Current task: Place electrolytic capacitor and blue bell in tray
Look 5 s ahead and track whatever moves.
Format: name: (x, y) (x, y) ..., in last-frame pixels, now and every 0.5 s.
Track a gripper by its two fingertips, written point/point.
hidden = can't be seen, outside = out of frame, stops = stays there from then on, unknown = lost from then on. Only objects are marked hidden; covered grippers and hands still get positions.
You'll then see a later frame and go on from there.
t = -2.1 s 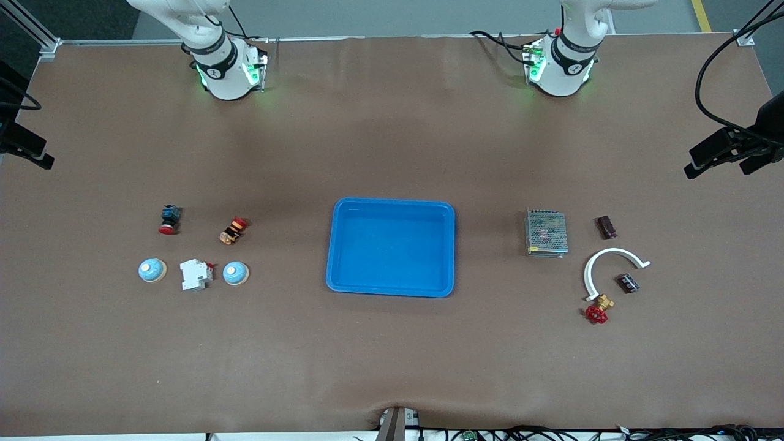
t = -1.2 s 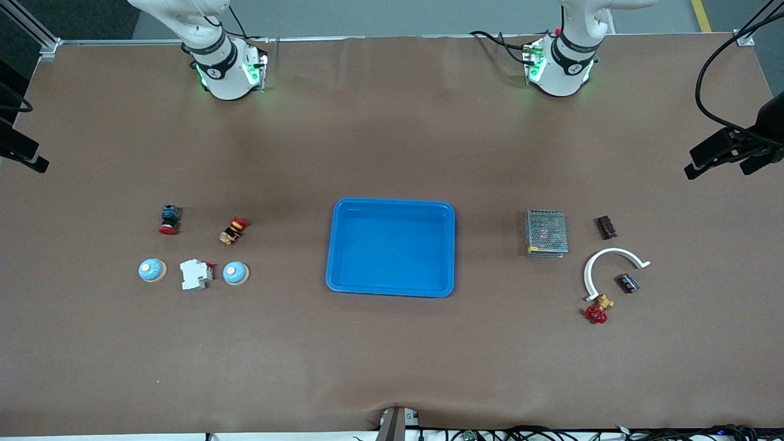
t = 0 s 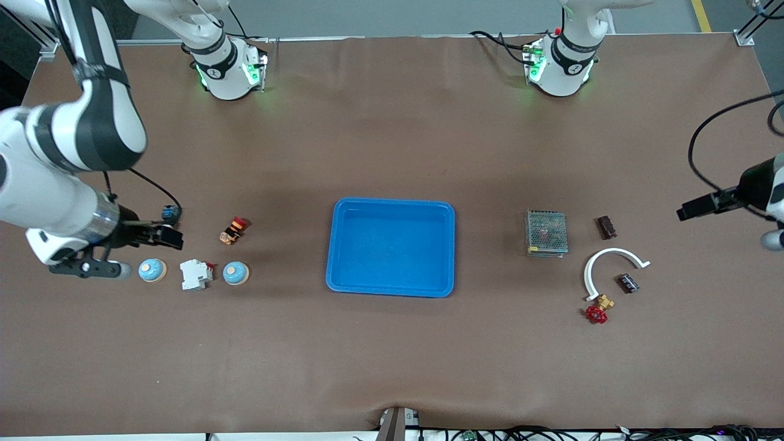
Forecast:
light blue bell: (235, 273) (235, 273) (235, 273) (235, 273) (235, 273) (236, 273) (240, 273) (271, 265) (308, 260) (334, 264) (348, 264)
robot's left gripper: (681, 217)/(723, 206) (649, 256)/(683, 239) (636, 277)/(666, 258) (637, 284)/(665, 264) (629, 293)/(655, 274) (624, 295)/(649, 276) (622, 298)/(646, 279) (619, 297)/(643, 277) (617, 296)/(640, 277) (617, 296)/(640, 277) (618, 293)/(632, 280)
robot's right gripper: (142, 243)/(181, 246) (194, 264)/(229, 268) (212, 267)/(244, 271) (219, 272)/(250, 276) (221, 272)/(251, 276) (223, 272)/(252, 275) (230, 273)/(251, 275) (260, 261)/(282, 265) (297, 257)/(319, 264) (323, 258)/(344, 267) (341, 256)/(361, 266)

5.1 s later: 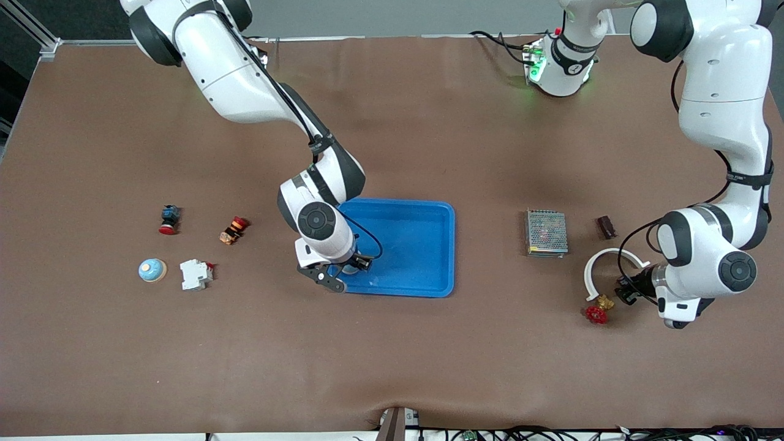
black electrolytic capacitor: (626, 287) (630, 292) (591, 281) (510, 266) (455, 255) (429, 246) (423, 238) (420, 232) (419, 228) (420, 225) (423, 221)
robot's left gripper: (618, 293)/(631, 281) (626, 296)/(634, 288) (609, 283)/(617, 273) (509, 262)/(515, 251) (450, 252)/(455, 240) (424, 247)/(429, 236) (423, 237)/(428, 226) (424, 230)/(428, 220) (422, 227)/(427, 217) (417, 234)/(429, 207) (449, 229)/(467, 198)
robot's right gripper: (341, 256)/(361, 266) (342, 256)/(362, 266) (343, 256)/(363, 266) (348, 256)/(368, 266) (349, 255)/(369, 266) (351, 252)/(378, 266) (345, 252)/(374, 266) (336, 251)/(366, 265) (301, 257)/(334, 271) (247, 271)/(283, 281) (193, 280)/(232, 286)

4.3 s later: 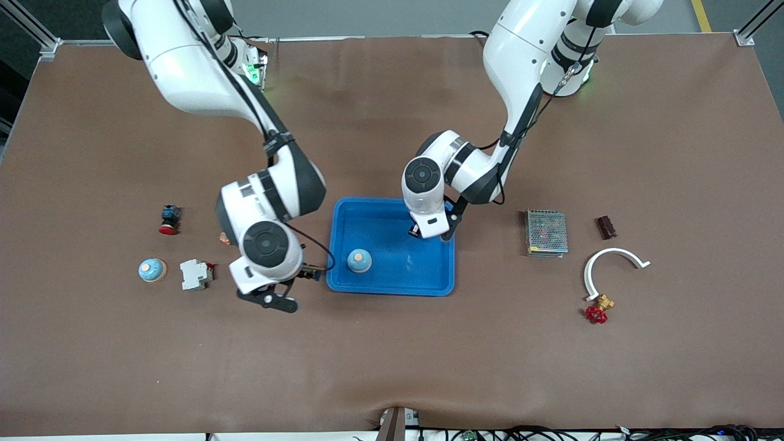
robot's left gripper: (420, 230)/(428, 212) (423, 230)/(437, 201) (511, 237)/(536, 208) (625, 236)/(659, 217) (628, 238)/(662, 225) (610, 229)/(640, 217) (607, 229)/(636, 217) (597, 234)/(624, 223) (596, 235)/(623, 224) (600, 234)/(614, 227) (600, 238)/(608, 234)
robot's right gripper: (271, 264)/(306, 274) (217, 278)/(255, 287) (183, 283)/(222, 287) (163, 277)/(200, 277) (136, 280)/(172, 277) (120, 282)/(156, 278) (126, 276)/(160, 273) (135, 273)/(168, 271) stops

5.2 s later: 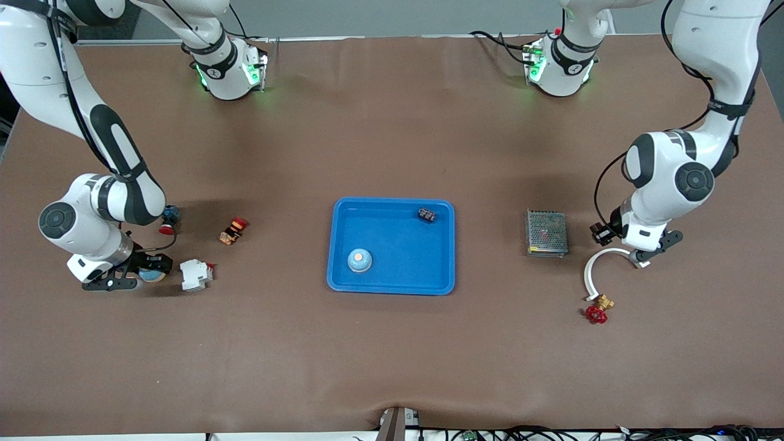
light blue bell: (152, 269) (145, 272) (155, 275) (188, 279) (241, 264) (294, 249) (347, 234) (347, 232) (348, 232) stops
dark brown electrolytic capacitor: (600, 233) (574, 250) (537, 263) (485, 271) (467, 269) (448, 268) (430, 267) stops
robot's left gripper: (596, 240)/(604, 235) (591, 252)/(599, 244) (532, 263)/(539, 254) (483, 270)/(488, 260) (450, 272)/(454, 262) (428, 274)/(432, 265) (428, 273)/(432, 263) (426, 269)/(430, 260) (425, 267)/(428, 258) (429, 277)/(438, 249) (467, 277)/(481, 244)
robot's right gripper: (141, 272)/(167, 271) (142, 272)/(165, 271) (124, 278)/(149, 277) (181, 277)/(204, 280) (246, 261)/(268, 269) (313, 235)/(334, 245) (339, 226)/(358, 237) (339, 224)/(358, 234) (341, 226)/(360, 236) (345, 225)/(363, 236) (348, 224)/(366, 235)

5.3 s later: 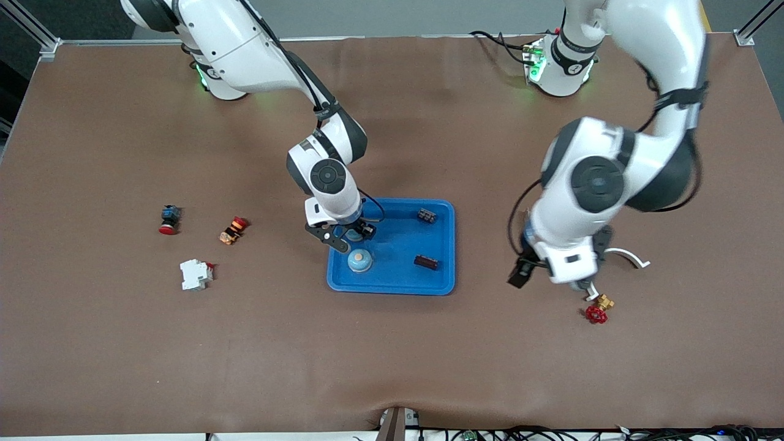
robot's left gripper: (514, 277)/(531, 242) (614, 245)/(643, 215) (675, 221)/(719, 210) (671, 214)/(719, 211) (679, 219)/(726, 215) (683, 215)/(731, 211) (685, 209)/(734, 204) (685, 209)/(732, 204) (697, 204)/(747, 200) (716, 199)/(768, 196) (713, 199)/(765, 196)
robot's right gripper: (347, 224)/(365, 235) (346, 222)/(371, 238) (348, 223)/(374, 238) (341, 223)/(370, 238) (312, 232)/(345, 245) (294, 236)/(328, 248) (258, 252)/(295, 259) (202, 272)/(242, 272) (148, 274)/(191, 269) (87, 242)/(136, 238) (57, 202)/(110, 199)

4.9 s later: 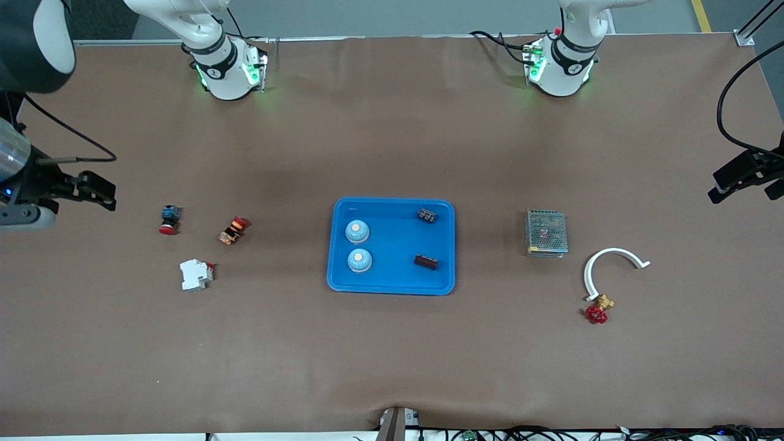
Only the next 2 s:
robot's left gripper: (714, 199)/(766, 196) (712, 199)/(764, 196) (711, 198)/(762, 195) (699, 187)/(749, 184) (672, 183)/(723, 181)
robot's right gripper: (61, 210)/(113, 207) (30, 175)/(85, 174) (17, 165)/(74, 165) outside/(54, 157) outside/(47, 165)

